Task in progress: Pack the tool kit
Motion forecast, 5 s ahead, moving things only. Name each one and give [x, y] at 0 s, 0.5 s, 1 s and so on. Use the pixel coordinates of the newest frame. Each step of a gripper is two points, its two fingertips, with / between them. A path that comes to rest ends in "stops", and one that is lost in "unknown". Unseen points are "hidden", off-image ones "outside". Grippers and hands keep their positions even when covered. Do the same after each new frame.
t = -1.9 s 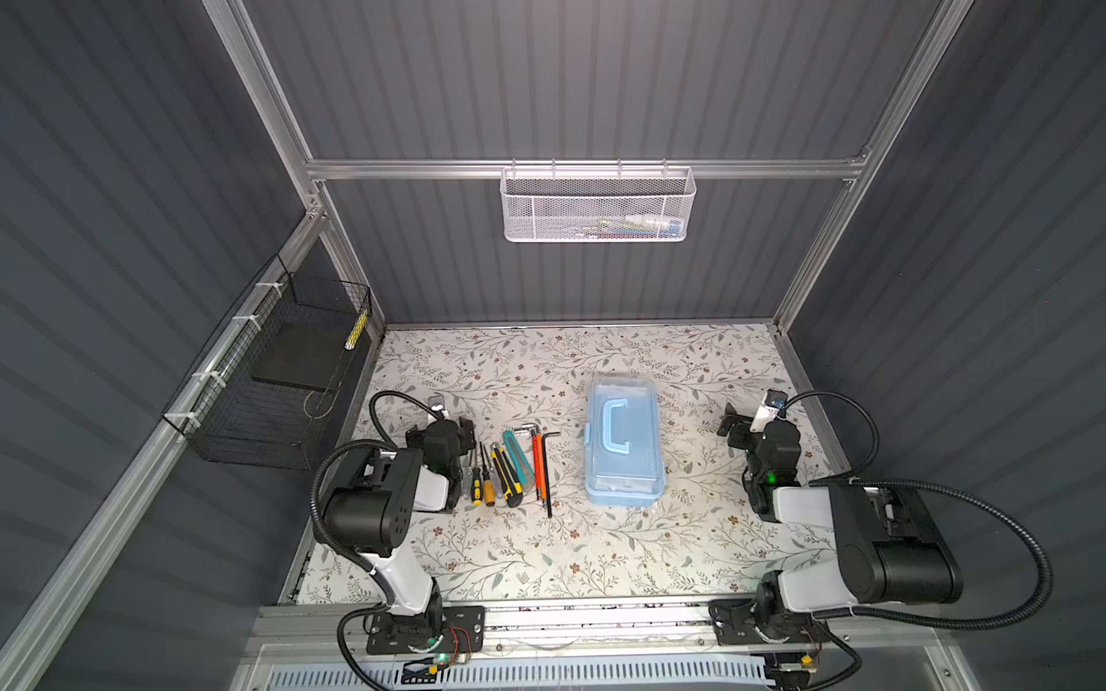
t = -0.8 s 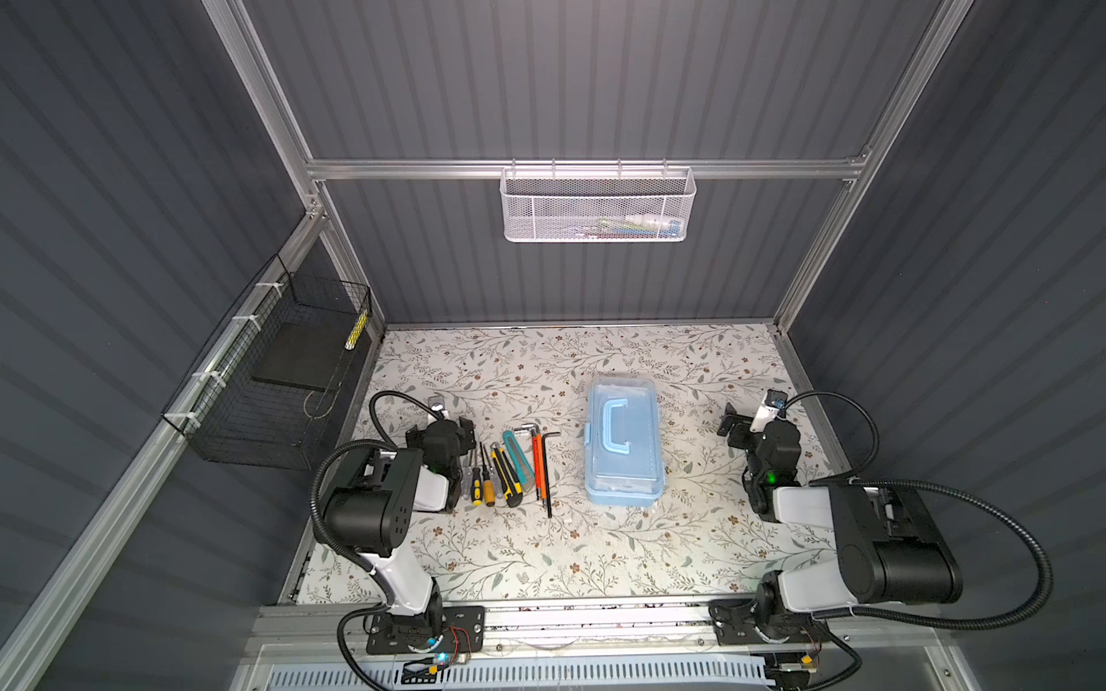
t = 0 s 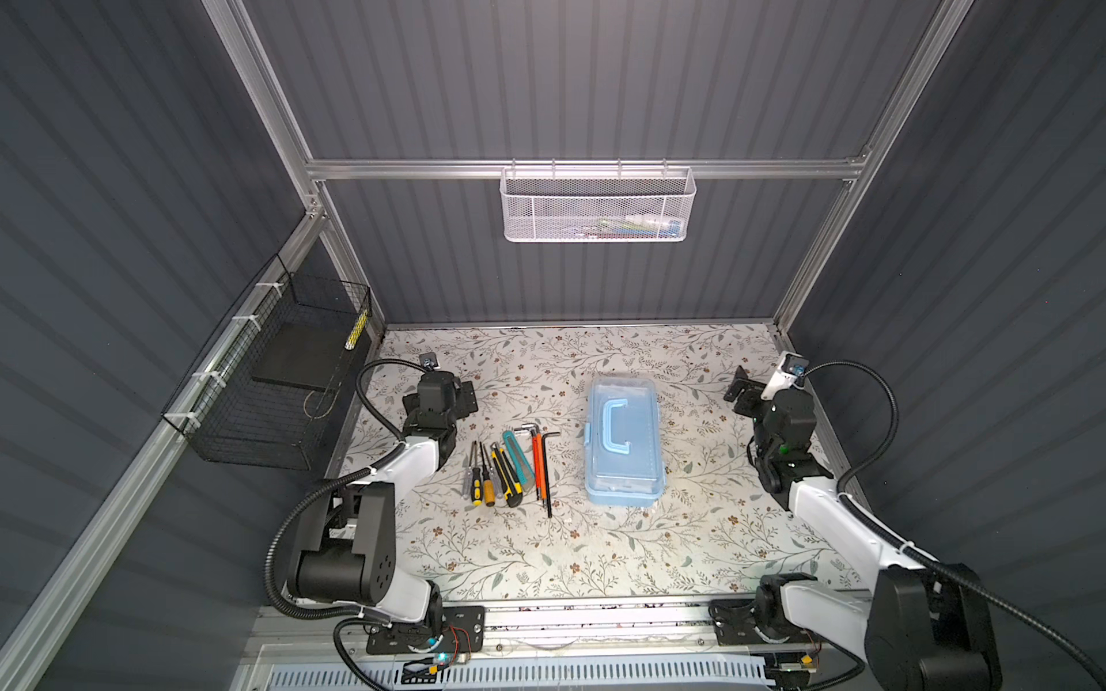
robot's left gripper: [422, 396]/[463, 387] [497, 403]/[528, 397] [547, 443]/[573, 441] [564, 461]/[592, 461] [560, 464]/[588, 464] [562, 458]/[591, 459] [561, 455]/[591, 456] [553, 448]/[582, 449] [546, 446]/[577, 445] [551, 438]/[581, 438] [549, 434]/[579, 434]
robot's right gripper: [739, 368]/[785, 379] [640, 364]/[672, 368] [609, 413]/[634, 419] [603, 416]/[628, 422] [597, 424]/[616, 429] [592, 423]/[610, 430] [594, 420]/[606, 429] [597, 417]/[603, 423] [595, 414]/[601, 420] [592, 408]/[597, 414] [588, 405]/[596, 410]

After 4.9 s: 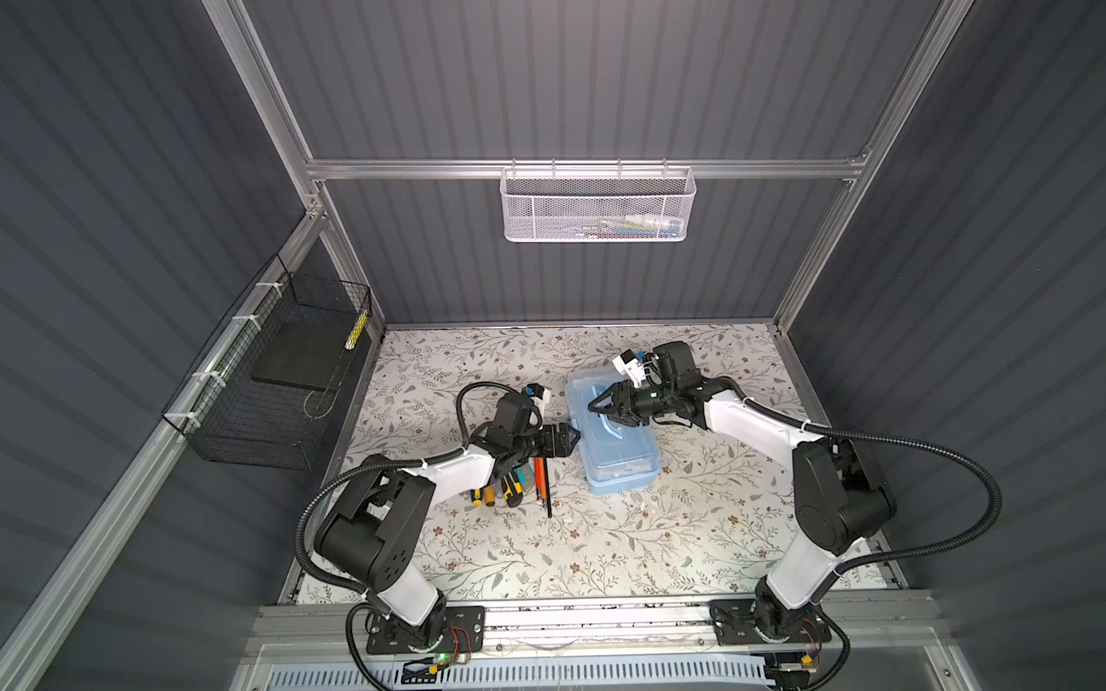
robot's left gripper: [550, 436]/[579, 436] [551, 430]/[580, 430] [548, 427]/[576, 426] [548, 426]/[576, 425] [549, 419]/[578, 419] [555, 415]/[579, 412] [572, 415]/[587, 406] [581, 419]/[590, 408] [588, 411]/[590, 398] [592, 403]/[591, 389] [567, 400]/[567, 385]
robot's right gripper: [589, 406]/[597, 412] [585, 406]/[594, 411] [581, 404]/[587, 408] [585, 405]/[588, 407] [605, 404]/[606, 407] [621, 398]/[621, 402] stops

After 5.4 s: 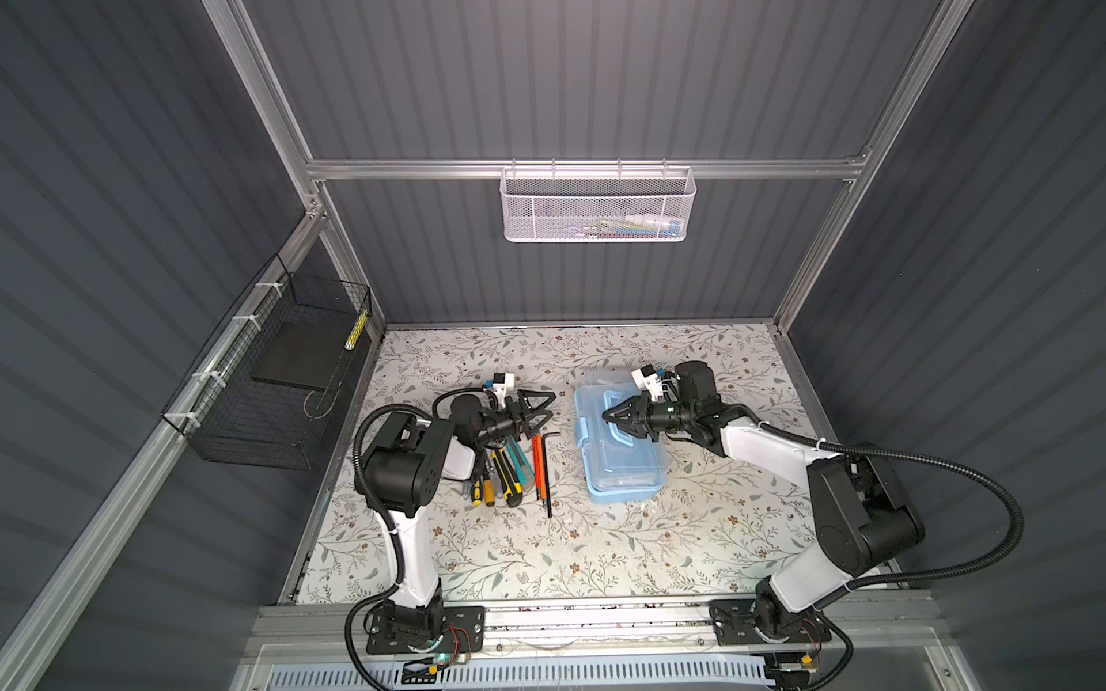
blue toolbox with clear lid: [619, 435] [619, 432] [614, 433] [614, 434] [615, 434] [620, 432] [628, 432] [633, 433] stops
robot's left gripper: [552, 412]/[554, 396] [546, 407]/[556, 393] [567, 403]/[583, 391] [582, 396]/[596, 384] [587, 388]/[600, 375] [612, 366]/[626, 355] [641, 365]/[657, 354] [665, 371]/[686, 362] [679, 378]/[705, 371] [687, 386]/[714, 380] [665, 388]/[692, 383]
robot's right gripper: [605, 415]/[607, 418] [605, 412]/[607, 415] [604, 409]/[606, 411] [605, 414]/[606, 417] [609, 406]/[617, 415] [668, 378]/[678, 387] [681, 390]/[696, 401] [699, 391]/[718, 401] [709, 395]/[731, 405] stops

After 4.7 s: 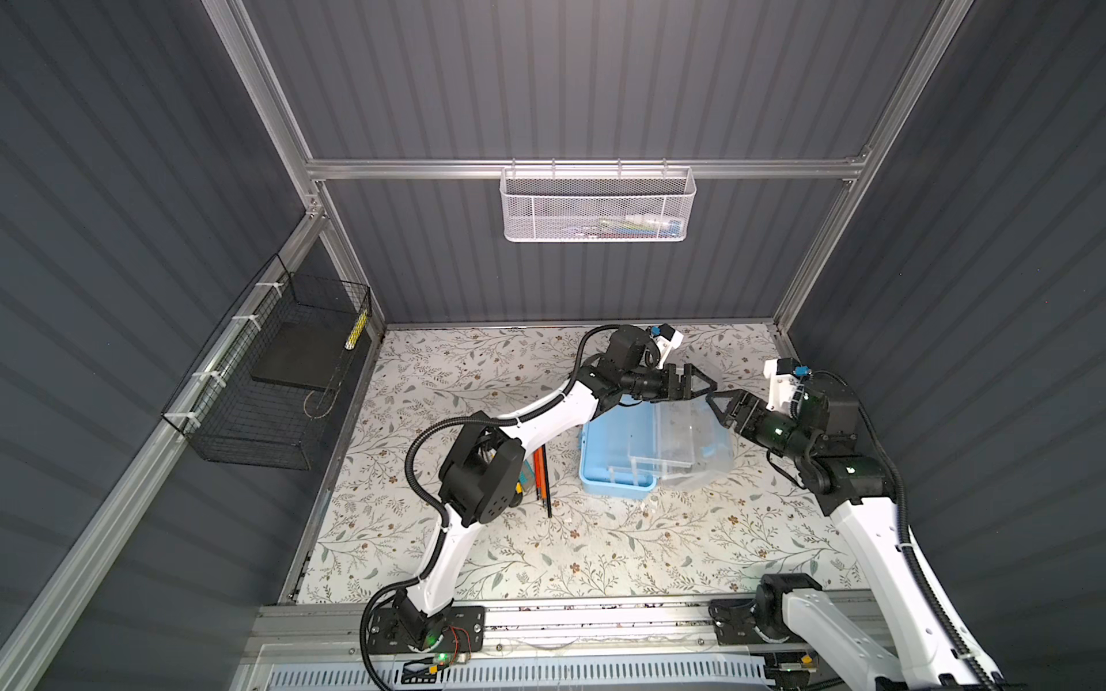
blue toolbox with clear lid: [653, 439] [624, 439] [624, 439] [626, 439] [639, 439] stops
robot's left gripper: [686, 388]/[713, 385] [640, 367]/[666, 362] [571, 388]/[606, 386] [543, 431]/[580, 428] [564, 445]/[599, 442] [541, 437]/[577, 432] [525, 443]/[548, 440] [527, 449]/[539, 447] stops
robot's right gripper: [708, 398]/[729, 408] [695, 403]/[716, 413] [666, 399]/[689, 404] [643, 413]/[666, 417] [640, 412]/[663, 416] [637, 408]/[658, 412] [636, 405]/[654, 407] stops

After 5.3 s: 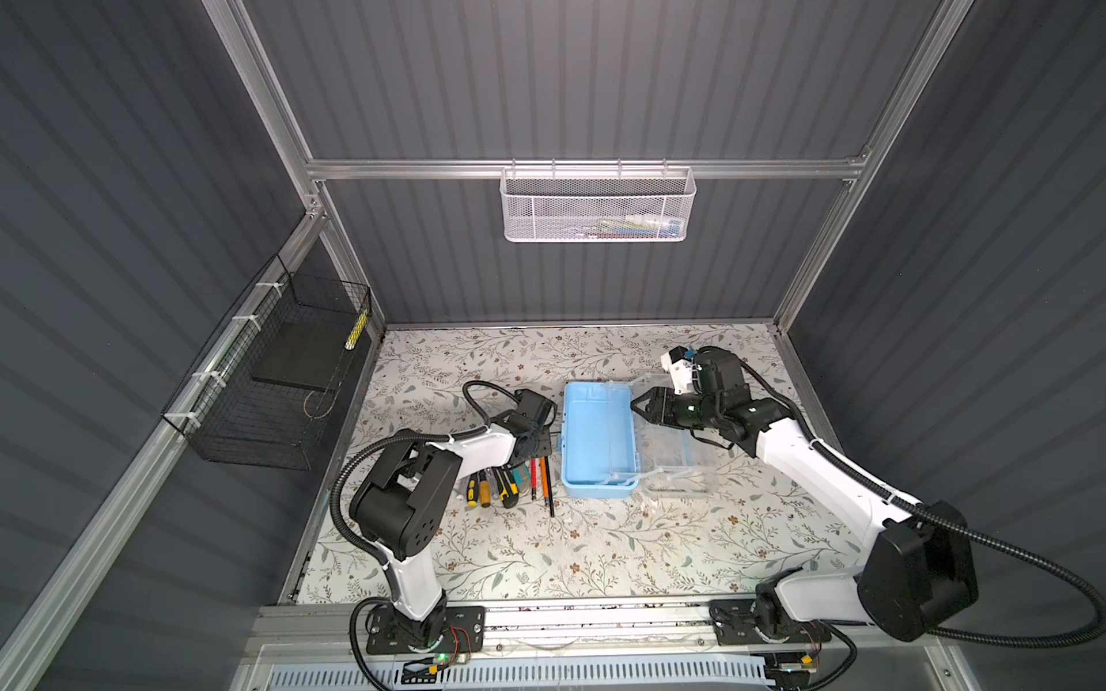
red hex key: [532, 461] [534, 457] [536, 453] [537, 449] [569, 444] [590, 442] stops
robot's left gripper: [529, 444]/[535, 443] [531, 441]/[535, 441] [537, 443]/[540, 442] [538, 426]/[541, 425] [588, 400]/[591, 400] [589, 422]/[592, 421] [594, 420]/[602, 419] [588, 405]/[604, 403] [538, 416]/[557, 415] [527, 440]/[540, 439] [534, 449]/[543, 448]

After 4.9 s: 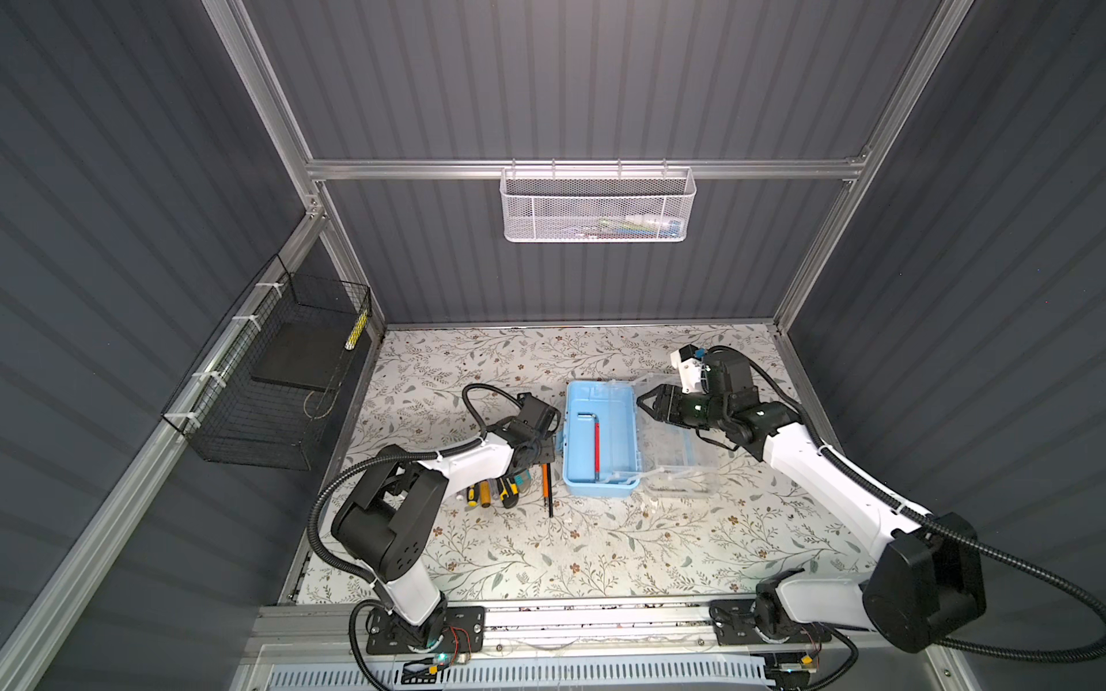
orange hex key: [543, 466] [543, 466] [543, 466] [541, 466] [539, 466] [536, 466] [548, 449] [575, 441] [587, 444] stops
robot's left gripper: [532, 448]/[542, 447] [536, 452]/[545, 451] [536, 450]/[543, 449] [534, 444]/[541, 443] [536, 442]/[539, 442] [531, 445]/[534, 445] [540, 415]/[543, 415] [581, 405]/[584, 405] [587, 415]/[591, 415] [590, 418]/[593, 418] [587, 412]/[599, 411]

